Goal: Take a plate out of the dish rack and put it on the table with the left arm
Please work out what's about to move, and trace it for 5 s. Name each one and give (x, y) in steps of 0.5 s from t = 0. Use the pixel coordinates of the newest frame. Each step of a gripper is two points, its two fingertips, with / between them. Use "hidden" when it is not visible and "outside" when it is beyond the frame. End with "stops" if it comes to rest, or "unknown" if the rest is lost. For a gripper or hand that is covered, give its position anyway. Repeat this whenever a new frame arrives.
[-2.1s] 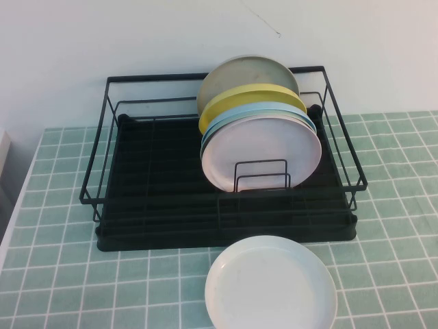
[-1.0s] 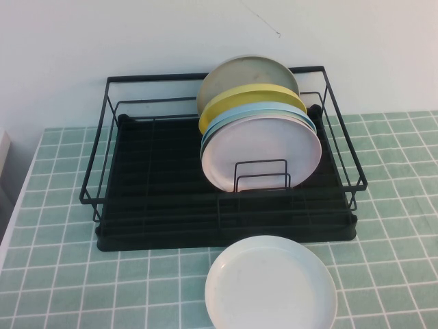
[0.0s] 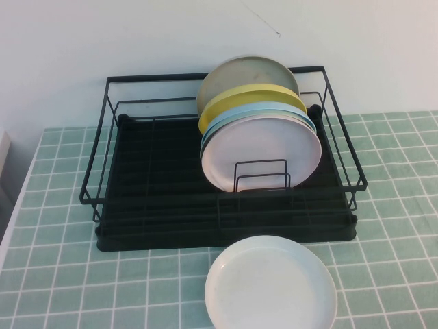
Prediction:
pink plate: (261, 156) (261, 156) (261, 156) (261, 156) (261, 156) (262, 155) (262, 152) (255, 151) (254, 150) (268, 152) (268, 152)
pale green plate: (258, 151) (258, 151) (258, 151) (258, 151) (258, 151) (259, 150) (260, 147) (258, 145) (255, 142) stops
blue plate: (259, 140) (259, 140) (259, 140) (259, 140) (259, 140) (259, 139) (259, 138) (259, 135) (259, 130) stops
robot's left gripper: outside outside outside (87, 175)/(87, 176) (176, 145)/(176, 145) (202, 152)/(217, 169) (208, 154)/(224, 171) (205, 146)/(221, 164) (199, 137)/(216, 155) (219, 142)/(235, 162) (204, 125)/(221, 144)

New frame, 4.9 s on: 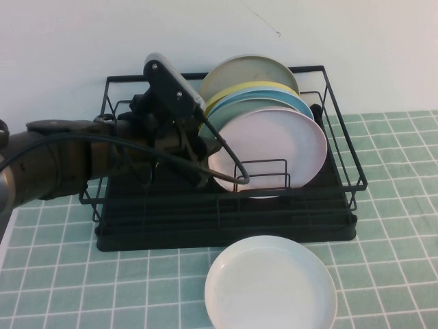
pink plate: (268, 152) (268, 152) (268, 152) (277, 109) (292, 188) (287, 252) (272, 273) (272, 285) stops
robot's left gripper: (205, 123)/(222, 143) (216, 131)/(230, 151) (228, 135)/(241, 151) (231, 99)/(235, 102) (252, 178)/(255, 180) (222, 261)/(227, 261) (214, 288)/(222, 286) (183, 240)/(209, 235) (110, 206)/(111, 207) (34, 231)/(35, 231) outside

